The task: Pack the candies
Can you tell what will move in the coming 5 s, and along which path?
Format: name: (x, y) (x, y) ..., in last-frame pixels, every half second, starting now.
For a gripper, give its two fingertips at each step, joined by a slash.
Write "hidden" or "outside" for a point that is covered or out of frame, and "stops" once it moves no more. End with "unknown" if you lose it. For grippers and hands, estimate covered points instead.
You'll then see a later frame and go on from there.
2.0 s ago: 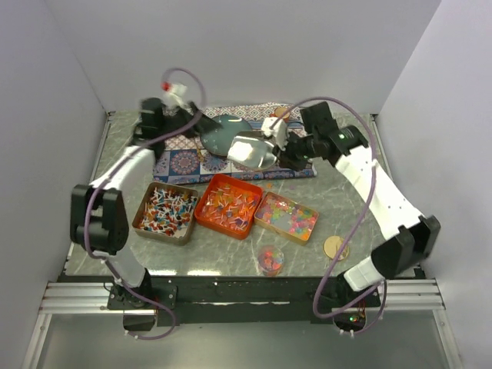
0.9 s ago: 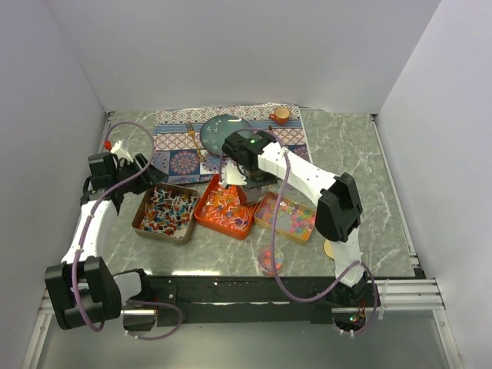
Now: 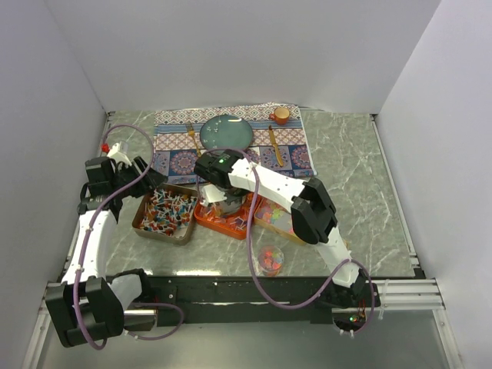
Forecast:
metal scoop: (229, 204) (216, 220) (218, 228) (217, 221) (222, 216) (230, 195) (262, 217) (295, 242) (297, 236) (280, 209) (255, 189)
orange tray of lollipops: (227, 209) (216, 217) (218, 230) stops
robot's left gripper: (155, 183)/(166, 177) (157, 185)/(167, 179) (158, 187)/(168, 180) (157, 182)/(167, 175) (158, 181)/(167, 175) (157, 175)/(167, 168) (169, 163)/(179, 158) (170, 162)/(179, 157) (179, 165)/(190, 161) (205, 173)/(213, 171) (224, 183)/(230, 181)
robot's right gripper: (255, 189)/(253, 184) (244, 210)/(243, 206) (246, 227)/(244, 223) (241, 221)/(240, 217) (248, 221)/(247, 217) (253, 205)/(254, 200) (307, 221)/(307, 216) (324, 237)/(322, 232) (329, 224)/(326, 219) (311, 207)/(311, 202) (281, 195)/(282, 189)

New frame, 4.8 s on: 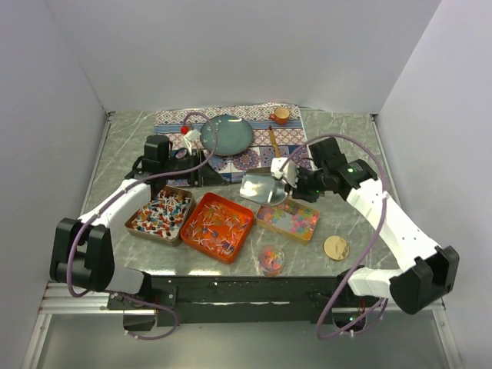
metal scoop: (264, 188) (244, 191) (241, 189) (241, 189) (237, 188) (249, 202) (240, 212) (229, 221) (215, 230) (203, 234) (197, 233)
orange tray of lollipops: (217, 228) (217, 228) (217, 228) (217, 228) (217, 228) (217, 228) (217, 228) (217, 228) (210, 230) (201, 237) (197, 242)
bronze tin of lollipops: (160, 214) (160, 214) (160, 214) (160, 214) (160, 214) (160, 214) (160, 214) (160, 214) (156, 214) (151, 216) (149, 217)
robot's left gripper: (220, 182)/(226, 182) (233, 182)/(234, 181) (232, 181)/(232, 181) (229, 181)/(229, 181) (222, 179)/(222, 176) (167, 151)/(176, 147) (150, 190)/(151, 189) (163, 218)/(163, 218) (174, 221)/(174, 221) (177, 217)/(177, 217) (179, 202)/(179, 202)
robot's right gripper: (292, 197)/(293, 191) (271, 198)/(271, 192) (267, 204)/(271, 188) (272, 205)/(274, 195) (270, 200)/(270, 195) (284, 199)/(283, 194) (263, 194)/(261, 189) (260, 194)/(258, 190) (242, 204)/(239, 199) (236, 221)/(234, 217) (231, 227)/(230, 223)

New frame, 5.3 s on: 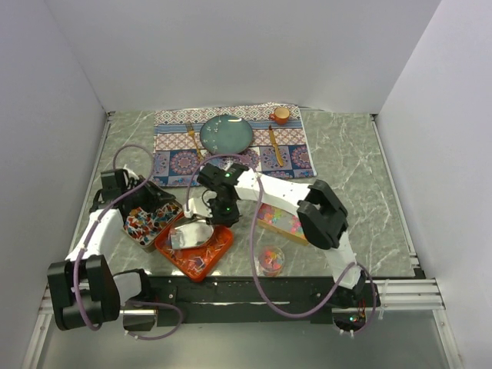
metal scoop: (193, 233) (204, 211) (266, 232) (289, 237) (293, 239) (288, 233) (277, 176) (289, 158) (295, 156) (302, 159) (308, 160)
orange tray of lollipops: (194, 243) (194, 243) (194, 243) (194, 243) (194, 243) (194, 243) (194, 243) (196, 240) (212, 227) (239, 213) (261, 208)
bronze tin of lollipops: (149, 218) (148, 218) (147, 218) (147, 218) (148, 218) (148, 218) (149, 218) (151, 219) (158, 218) (184, 206) (205, 207)
gold tin of colourful candies: (287, 218) (287, 218) (287, 218) (287, 218) (287, 218) (287, 218) (287, 218) (287, 218) (288, 217) (297, 217) (317, 218)
robot's left gripper: (174, 196)/(174, 196) (170, 184)/(170, 184) (167, 179)/(167, 177) (163, 175)/(164, 173) (162, 179)/(164, 176) (162, 186)/(166, 180) (178, 197)/(189, 199) (174, 218)/(184, 222) (190, 214)/(190, 214) (218, 204)/(218, 204) (239, 200)/(240, 200)
robot's right gripper: (228, 227)/(226, 223) (240, 215)/(239, 210) (308, 222)/(306, 217) (329, 234)/(327, 229) (330, 224)/(328, 219) (327, 217)/(324, 212) (319, 185)/(320, 179) (328, 178)/(330, 172) (333, 179)/(336, 174) (338, 183)/(341, 178) (345, 186)/(349, 181)

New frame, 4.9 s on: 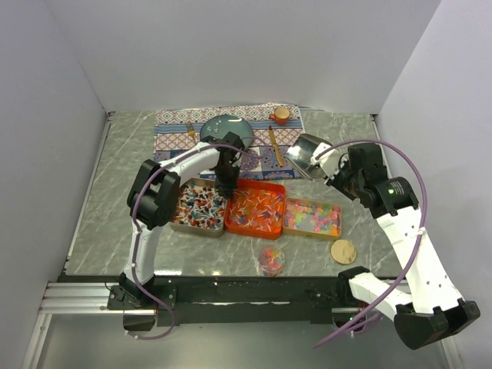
metal scoop: (309, 157) (302, 168) (279, 166) (260, 155) (256, 158) (255, 159) (253, 158) (255, 154) (284, 178) (263, 156) (246, 165)
orange tray of lollipops: (255, 208) (277, 205) stops
bronze tin of lollipops: (199, 207) (221, 206) stops
gold tin of colourful candies: (311, 218) (334, 218) stops
robot's left gripper: (233, 202)/(234, 202) (250, 201)/(259, 199) (233, 157)/(242, 154) (241, 156)/(244, 155) (238, 157)/(238, 157) (235, 155)/(235, 155) (233, 153)/(233, 153) (232, 153)/(232, 147) (203, 147)/(208, 141) (216, 173)/(220, 168) (233, 165)/(237, 161)
robot's right gripper: (344, 184)/(348, 179) (341, 189)/(344, 184) (317, 180)/(318, 175) (289, 161)/(290, 155) (286, 171)/(288, 165) (280, 171)/(282, 165) (279, 177)/(281, 171) (282, 169)/(283, 164) (314, 178)/(314, 173) (293, 159)/(293, 154) (273, 168)/(273, 163)

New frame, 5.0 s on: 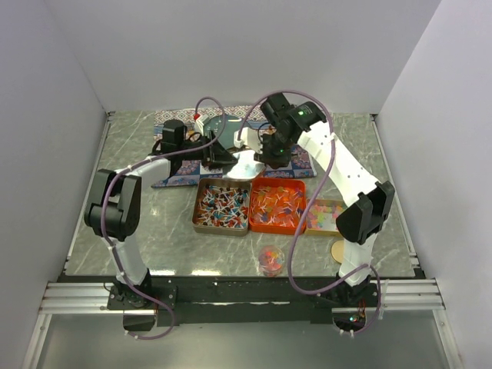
metal scoop: (245, 165) (243, 164) (242, 163) (241, 163) (248, 166) (273, 180) (297, 190) (300, 189) (297, 193) (290, 199) (284, 205)
robot's left gripper: (233, 165)/(237, 161) (234, 161)/(234, 161) (233, 159)/(233, 159) (233, 159)/(233, 159) (234, 161)/(233, 158) (206, 146)/(208, 138) (205, 156)/(210, 150) (203, 162)/(208, 157) (196, 188)/(196, 187) (181, 207)/(181, 207) (193, 213)/(193, 213)
robot's right gripper: (273, 168)/(273, 163) (276, 179)/(277, 165) (285, 179)/(287, 167) (277, 176)/(279, 164) (277, 170)/(277, 166) (305, 176)/(304, 172) (330, 178)/(329, 173) (325, 174)/(322, 169) (318, 172)/(315, 168) (313, 179)/(310, 174) (309, 189)/(307, 185)

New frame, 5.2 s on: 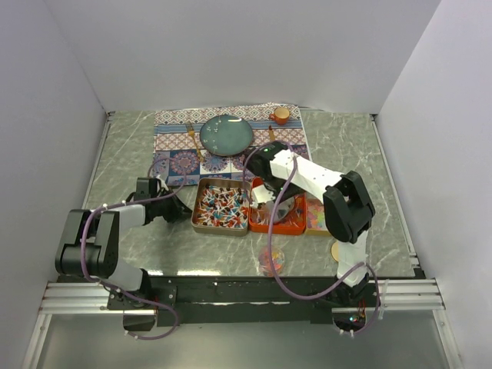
metal scoop: (281, 208) (274, 217) (268, 220) (266, 218) (266, 219) (267, 224) (270, 218) (276, 211) (277, 213) (278, 183) (284, 186)
orange tray of lollipops: (278, 205) (275, 213) (273, 218) stops
robot's left gripper: (194, 213)/(194, 213) (193, 208)/(193, 208) (192, 204)/(193, 203) (194, 191)/(196, 190) (194, 190)/(197, 188) (194, 190)/(197, 188) (194, 188)/(197, 186) (190, 184)/(193, 182) (185, 184)/(188, 183) (182, 189)/(186, 187) (181, 183)/(186, 181)
robot's right gripper: (305, 191)/(303, 187) (302, 216)/(301, 212) (299, 220)/(299, 215) (296, 222)/(296, 217) (289, 228)/(289, 222) (290, 229)/(290, 227) (294, 226)/(294, 221) (296, 220)/(297, 216) (298, 226)/(298, 222) (295, 196)/(297, 192) (307, 201)/(308, 196)

